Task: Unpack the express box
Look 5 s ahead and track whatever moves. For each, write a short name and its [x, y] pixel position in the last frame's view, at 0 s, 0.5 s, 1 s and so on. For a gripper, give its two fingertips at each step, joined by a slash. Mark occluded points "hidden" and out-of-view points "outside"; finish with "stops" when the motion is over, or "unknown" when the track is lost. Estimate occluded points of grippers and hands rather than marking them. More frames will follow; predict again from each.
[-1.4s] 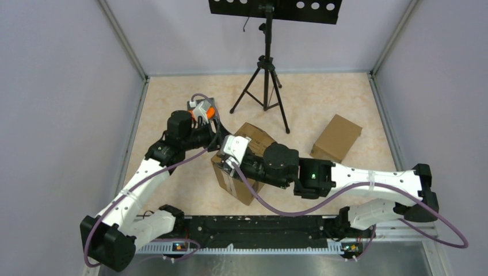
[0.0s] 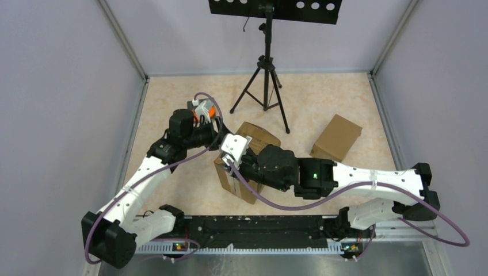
robot's right gripper: [220, 163]/[222, 159] [224, 163]/[226, 159] [227, 156]/[229, 152] [230, 159]/[232, 155] [231, 158]/[234, 155] [233, 158]/[235, 155] [234, 156]/[237, 152] [234, 155]/[237, 152] [234, 156]/[236, 152] [233, 156]/[236, 153] [238, 162]/[240, 159]

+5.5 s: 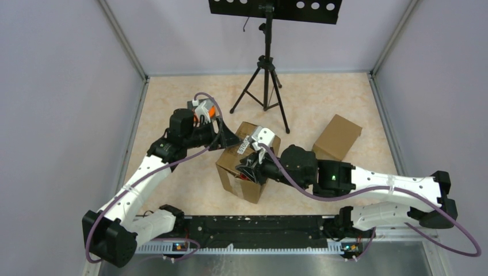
large cardboard box with shipping label: [248, 162] [244, 157] [231, 148] [242, 160] [248, 167] [245, 167] [240, 162] [239, 159] [241, 158] [246, 158] [249, 158]
red and black utility knife: [246, 173] [246, 158] [252, 144] [279, 152] [294, 160] [289, 168] [284, 167] [278, 160] [279, 154] [290, 149] [289, 141]
robot's left gripper: [230, 142]/[242, 140] [230, 141]/[241, 139] [208, 128]/[217, 125] [202, 154]/[213, 149] [210, 135]/[224, 135] [214, 142]/[223, 143] [205, 143]/[208, 142] [214, 155]/[217, 154] [230, 153]/[233, 152] [214, 130]/[223, 127] [217, 117]/[231, 115]
robot's right gripper: [237, 165]/[239, 162] [234, 165]/[236, 161] [245, 132]/[248, 129] [281, 138]/[284, 137] [293, 154]/[297, 153] [285, 157]/[288, 156] [283, 151]/[286, 150] [274, 146]/[278, 144] [273, 142]/[276, 141] [288, 142]/[292, 141] [287, 123]/[290, 121]

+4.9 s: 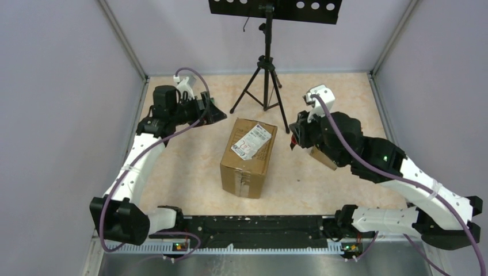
red and black utility knife: [295, 140] [271, 144] [251, 149] [245, 154] [244, 154] [243, 156] [243, 158] [243, 159] stops
robot's left gripper: [212, 118]/[226, 115] [235, 126]/[248, 126] [240, 126]/[253, 127] stops
robot's right gripper: [292, 124]/[295, 122] [265, 124]/[268, 121] [242, 140]/[244, 137] [235, 147]/[237, 144] [234, 149]/[235, 145] [233, 151]/[234, 147] [232, 152]/[233, 148] [233, 153]/[234, 150] [235, 158]/[236, 154] [235, 152]/[236, 148] [237, 152]/[238, 148]

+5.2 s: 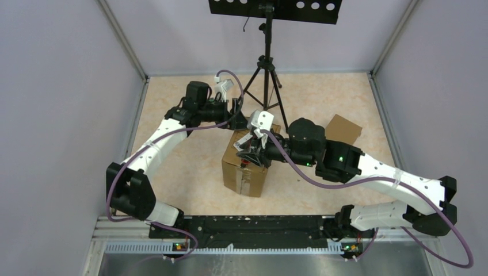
large cardboard box with shipping label: [250, 156] [251, 156] [252, 156] [252, 156] [251, 157] [250, 157] [250, 157] [252, 157] [261, 158] [260, 161] [263, 169]
red and black utility knife: [247, 160] [249, 164] [252, 163] [253, 166] [255, 169] [252, 163] [256, 156] [273, 153] [292, 144] [291, 144] [299, 148]
blue package: hidden hidden hidden hidden [246, 179] [246, 179] [247, 179] [250, 179] [265, 178] [264, 182] [268, 190]
robot's left gripper: [240, 124]/[251, 126] [240, 124]/[251, 126] [239, 124]/[250, 125] [238, 124]/[249, 125] [237, 123]/[248, 125] [237, 123]/[247, 124] [237, 123]/[247, 124] [236, 123]/[248, 124] [235, 118]/[247, 119] stops
robot's right gripper: [238, 152]/[239, 148] [239, 157]/[240, 153] [242, 156]/[244, 152] [244, 159]/[245, 155] [245, 161]/[247, 157] [243, 153]/[244, 149] [246, 145]/[248, 141] [266, 142]/[269, 139] [287, 130]/[290, 129] [287, 128]/[290, 127] [297, 130]/[301, 129]

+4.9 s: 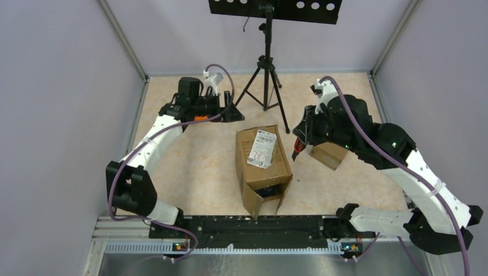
large cardboard box with shipping label: [263, 169] [263, 169] [263, 169] [259, 167] [247, 158] [235, 149] [230, 145] [230, 143] [230, 142] stops
red and black utility knife: [299, 146] [302, 160] [301, 161] [297, 157] [296, 159] [298, 161] [300, 158] stops
blue package: [268, 190] [268, 190] [268, 190] [261, 188] [248, 180] [236, 170] [229, 168] [229, 167] [230, 165] [233, 164] [235, 162]
robot's left gripper: [231, 117]/[244, 117] [228, 116]/[242, 117] [229, 128]/[245, 134] [233, 140]/[248, 143] [216, 120]/[228, 118] [208, 120]/[217, 117] [207, 119]/[214, 116] [208, 117]/[213, 114] [208, 114]/[213, 112] [209, 115]/[213, 113] [205, 116]/[208, 114]
robot's right gripper: [295, 130]/[299, 129] [304, 154]/[308, 154] [297, 155]/[301, 155] [286, 152]/[298, 152] [253, 137]/[263, 137] [250, 124]/[261, 123] [235, 161]/[240, 158] [237, 170]/[248, 165] [246, 169]/[256, 164] [233, 169]/[242, 165] [236, 168]/[244, 164]

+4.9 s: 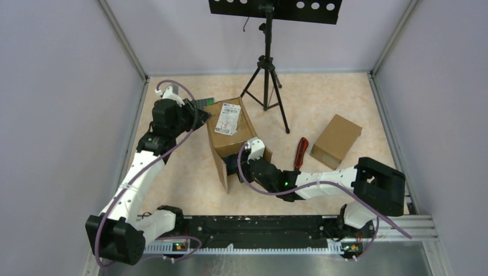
large cardboard box with shipping label: [233, 140] [233, 141] [234, 142] [233, 143] [234, 138] [237, 126] [238, 117] [234, 121] [230, 125] [229, 128] [239, 122]
blue package: [236, 162] [234, 162] [233, 163] [233, 164] [233, 160] [233, 147] [232, 137] [231, 143] [230, 148] [232, 151] [246, 146]
robot's left gripper: [206, 116]/[209, 114] [204, 114]/[206, 112] [208, 114]/[210, 113] [209, 114]/[212, 113] [208, 115]/[215, 113] [200, 111]/[220, 113] [196, 138]/[216, 139] [201, 124]/[219, 127] [208, 128]/[208, 128] [222, 144]/[222, 144] [235, 139]/[235, 139]
robot's right gripper: [236, 167]/[244, 163] [252, 178]/[260, 174] [255, 156]/[267, 151] [260, 161]/[272, 154] [258, 162]/[258, 162] [254, 141]/[254, 141] [249, 138]/[249, 138] [256, 142]/[256, 142] [252, 142]/[252, 142] [249, 136]/[257, 135] [264, 130]/[272, 129]

